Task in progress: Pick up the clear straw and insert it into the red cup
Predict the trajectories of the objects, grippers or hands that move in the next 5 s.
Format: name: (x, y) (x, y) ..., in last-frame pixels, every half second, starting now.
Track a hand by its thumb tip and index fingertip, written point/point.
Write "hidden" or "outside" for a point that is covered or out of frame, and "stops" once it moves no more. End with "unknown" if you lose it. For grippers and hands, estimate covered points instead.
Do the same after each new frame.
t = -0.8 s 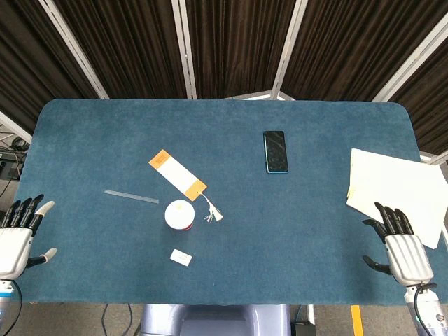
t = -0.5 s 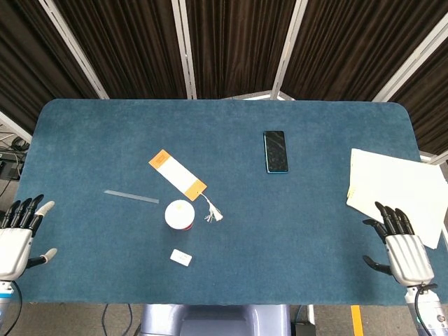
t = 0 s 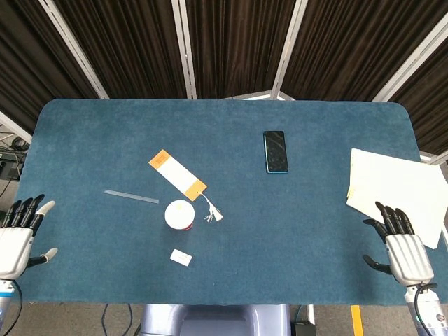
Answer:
clear straw: (132, 197) (132, 197) (132, 197) (132, 197) (132, 197) (132, 197) (132, 197) (132, 198) (138, 193) (147, 187) (167, 188)
left robot hand: (56, 249)/(54, 202) (59, 243)/(59, 203) (79, 216)/(81, 192) (110, 203)/(113, 188) (124, 203)/(127, 191) (136, 202)/(139, 194) (137, 201)/(140, 196) (138, 203)/(141, 198) (144, 197)/(146, 192) (153, 191)/(154, 185) (170, 191)/(170, 186)

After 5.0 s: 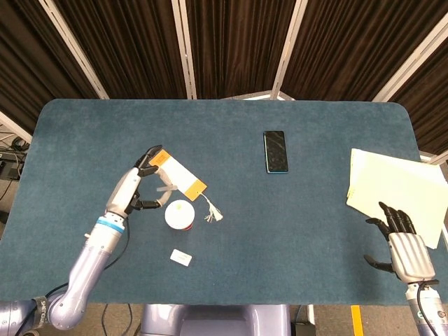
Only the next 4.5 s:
clear straw: (167, 188) (179, 198) (176, 200) (174, 201) (175, 202) (178, 201) (180, 201) (180, 203) (177, 201) (176, 200)
left robot hand: (170, 191)/(170, 186) (183, 200)/(183, 196) (178, 202)/(178, 197) (176, 202)/(176, 198) (177, 203)/(177, 199) (181, 202)/(181, 197) (183, 203)/(183, 198) (183, 205)/(184, 200) (180, 206)/(182, 182) (156, 204)/(160, 173)

